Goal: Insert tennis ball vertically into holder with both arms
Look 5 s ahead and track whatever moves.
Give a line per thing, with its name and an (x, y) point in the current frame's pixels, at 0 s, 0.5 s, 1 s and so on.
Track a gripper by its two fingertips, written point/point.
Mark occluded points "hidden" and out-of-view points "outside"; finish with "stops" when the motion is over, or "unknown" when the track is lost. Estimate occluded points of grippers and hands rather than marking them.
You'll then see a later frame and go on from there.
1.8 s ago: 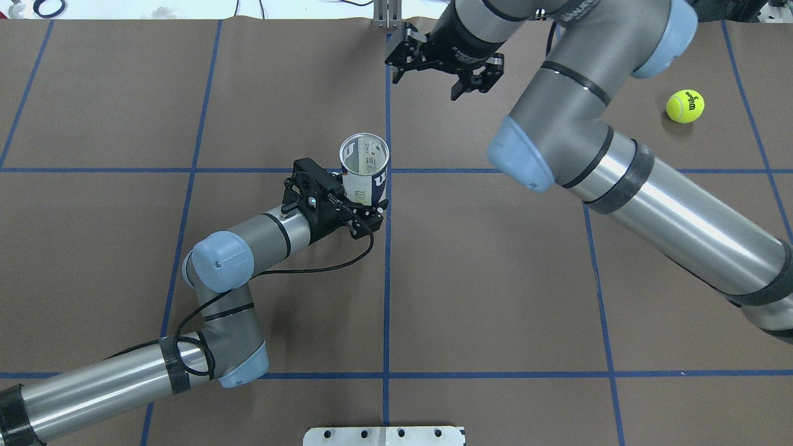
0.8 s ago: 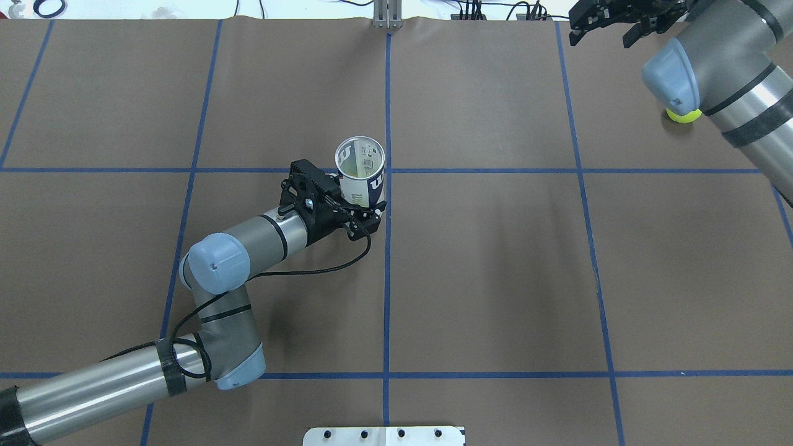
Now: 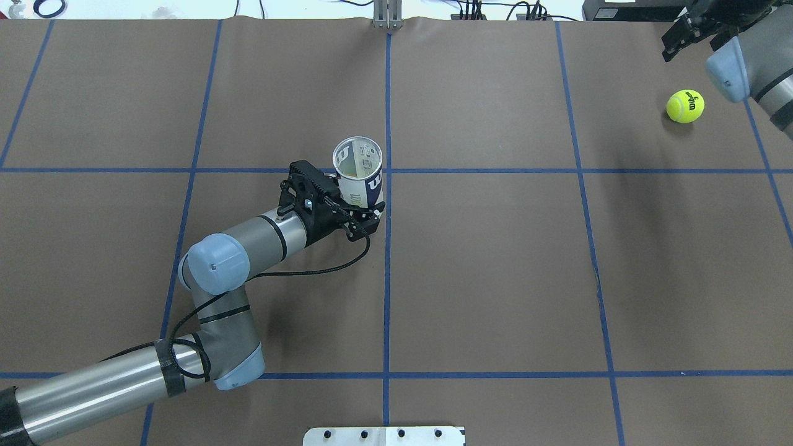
yellow tennis ball: (685, 107) (685, 107) (685, 107) (685, 107) (686, 105) (690, 84) (621, 52) (509, 66) (445, 80) (400, 108) (373, 136)
robot's right gripper: (667, 58)/(711, 48) (672, 82)/(714, 68) (668, 101)/(709, 85) (665, 111)/(706, 95) (669, 112)/(701, 100) (674, 89)/(703, 77) (612, 49)/(643, 45) (494, 63)/(526, 69) (431, 73)/(464, 84) (379, 94)/(415, 108) (356, 133)/(393, 145)

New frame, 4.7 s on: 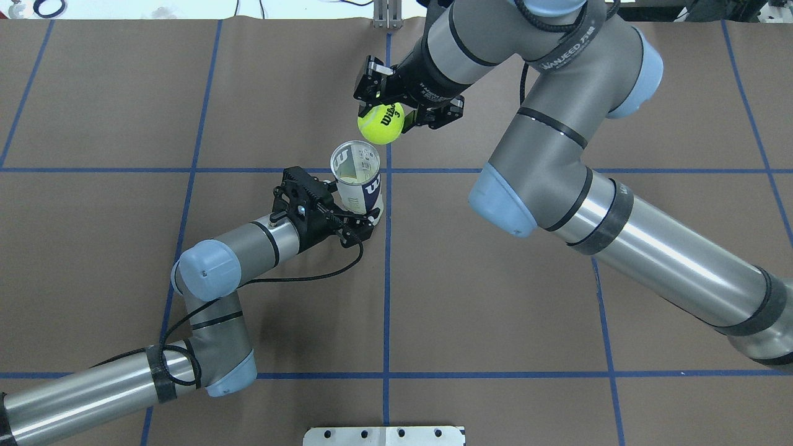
yellow tennis ball: (380, 121) (368, 145) (364, 153) (361, 160) (359, 179) stops
robot's left gripper: (345, 183)/(377, 210) (344, 183)/(377, 211) (344, 184)/(377, 211) (345, 184)/(377, 211) (344, 184)/(377, 211) (344, 184)/(377, 211) (340, 186)/(372, 215) (294, 208)/(324, 240) (215, 202)/(242, 234) (111, 145)/(147, 170) outside/(14, 105)
robot's right gripper: (364, 114)/(401, 127) (352, 139)/(389, 151) (348, 145)/(385, 157) (345, 149)/(382, 160) (333, 144)/(385, 162) (330, 142)/(384, 161) (330, 143)/(385, 162) (356, 126)/(413, 148) (498, 74)/(555, 93) (642, 98)/(692, 97) (774, 116)/outside

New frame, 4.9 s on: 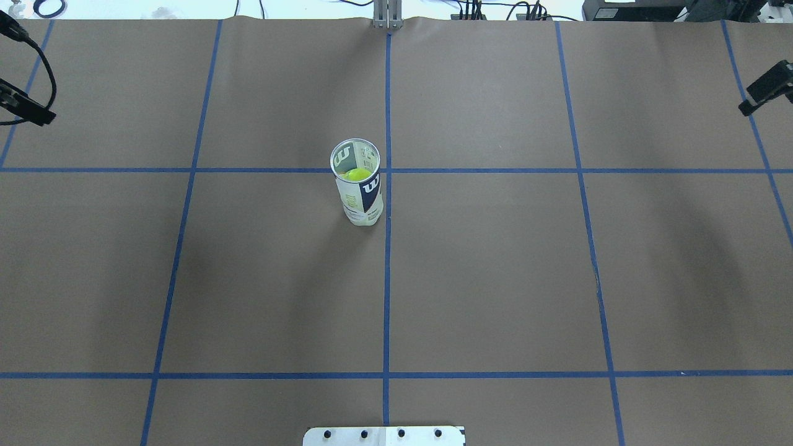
robot's left gripper: (1, 88)/(46, 118) outside outside outside outside outside outside outside stops
robot's right gripper: (744, 112)/(787, 100) outside outside outside outside outside outside outside stops

